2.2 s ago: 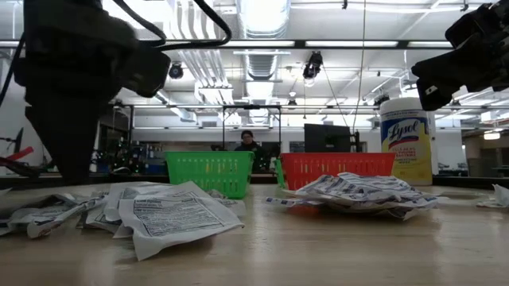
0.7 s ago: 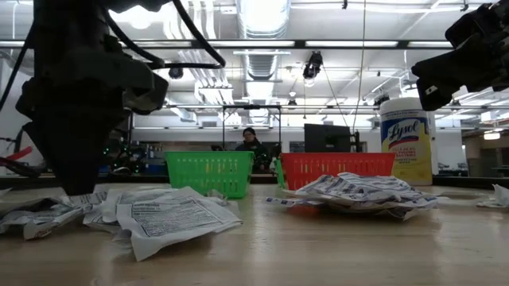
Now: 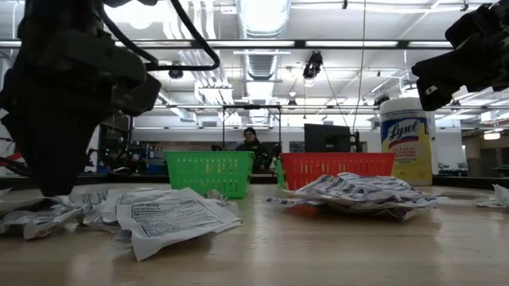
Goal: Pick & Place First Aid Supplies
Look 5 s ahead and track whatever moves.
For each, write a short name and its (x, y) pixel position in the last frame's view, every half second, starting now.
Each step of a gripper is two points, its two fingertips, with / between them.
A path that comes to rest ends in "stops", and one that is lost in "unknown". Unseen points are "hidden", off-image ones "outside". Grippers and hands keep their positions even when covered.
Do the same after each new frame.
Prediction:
small white packet: hidden hidden hidden hidden (72, 154) (119, 113) (183, 102) (226, 114) (236, 147) hidden hidden
robot's left gripper: (51, 192)/(63, 190) (59, 198)/(71, 196) (60, 206)/(66, 205) (64, 195)/(64, 195) (61, 163)/(61, 163) (122, 102)/(122, 102) (201, 93)/(201, 93) (223, 103)/(223, 103) (238, 142)/(238, 142) (233, 157)/(233, 157) (231, 157)/(234, 157)

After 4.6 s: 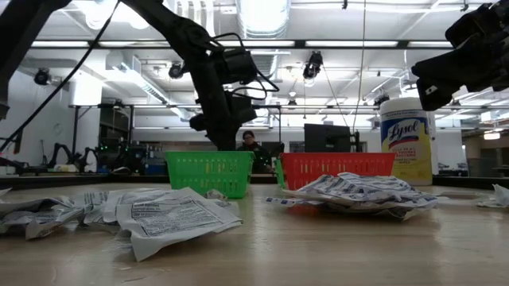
green plastic basket: (210, 174) (210, 174) (210, 174) (210, 174) (210, 174) (210, 174) (210, 174) (213, 174) (221, 174) (229, 174) (231, 174)
white printed sachet: (94, 202) (94, 202) (94, 202) (94, 202) (94, 202) (94, 202) (94, 202) (99, 198) (113, 190) (126, 181) (129, 186)
robot's left gripper: (233, 157)/(233, 157) (230, 155)/(235, 156) (213, 116)/(222, 114) (186, 112)/(202, 103) (209, 134)/(221, 118) (202, 161)/(213, 147) (197, 168)/(209, 156) (202, 186)/(214, 176) (171, 206)/(185, 195) (127, 177)/(138, 171) (144, 137)/(156, 130)

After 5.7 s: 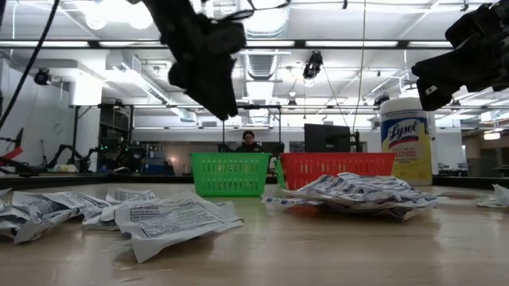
green plastic basket: (231, 174) (231, 174) (231, 174) (231, 174) (227, 174) (222, 174) stops
robot's left gripper: (227, 117)/(236, 115) (228, 147)/(234, 145) (223, 151)/(229, 148) (211, 155)/(219, 151) (200, 158)/(209, 154) (195, 159)/(206, 154) (202, 142)/(213, 135) (135, 105)/(145, 95) (135, 152)/(145, 144) (129, 176)/(139, 170) (124, 193)/(134, 190)

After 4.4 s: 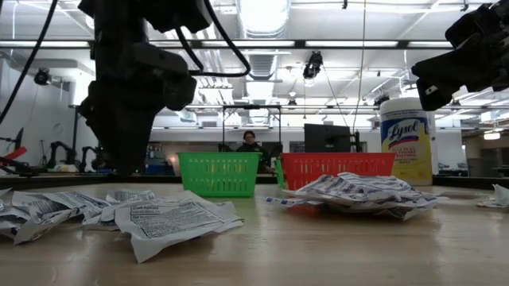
white printed sachet: (130, 197) (130, 197) (131, 195) (131, 192) (136, 185) (141, 181) (147, 190) (146, 193) (144, 197) stops
robot's left gripper: (127, 173)/(138, 167) (123, 189)/(134, 185) (123, 200)/(130, 198) (132, 189)/(133, 189) (140, 171)/(140, 171) (141, 175)/(141, 174) (150, 185)/(150, 184) (148, 186)/(150, 184) (150, 189)/(153, 186) (149, 195)/(151, 193) (151, 194)/(151, 194)

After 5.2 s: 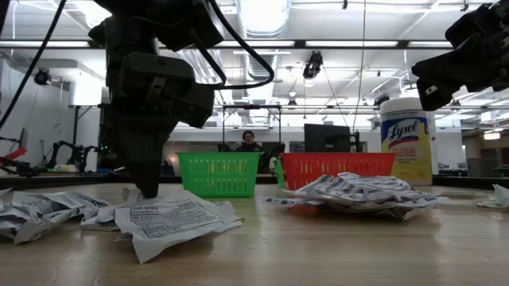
robot's left gripper: (152, 194)/(152, 193) (157, 192)/(158, 190) (149, 196)/(153, 192) (138, 188)/(143, 183) (160, 185)/(165, 178) (169, 191)/(169, 186) (167, 191)/(159, 188) (161, 200)/(147, 199) (173, 188)/(159, 187) (175, 218)/(159, 220) (169, 219)/(168, 219)

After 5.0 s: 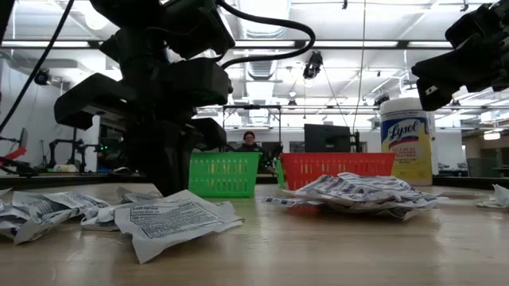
small flat packet: hidden hidden hidden (254, 83) (235, 122) hidden hidden hidden hidden hidden hidden
robot's left gripper: (169, 219)/(168, 219) (168, 147)/(168, 147) (290, 23)/(290, 23) (249, 81)/(249, 81) (231, 122)/(231, 122) (229, 150)/(229, 150) (233, 158)/(233, 158) (229, 147)/(236, 147) (200, 99)/(210, 97) (151, 97)/(163, 86) (145, 120)/(153, 113)

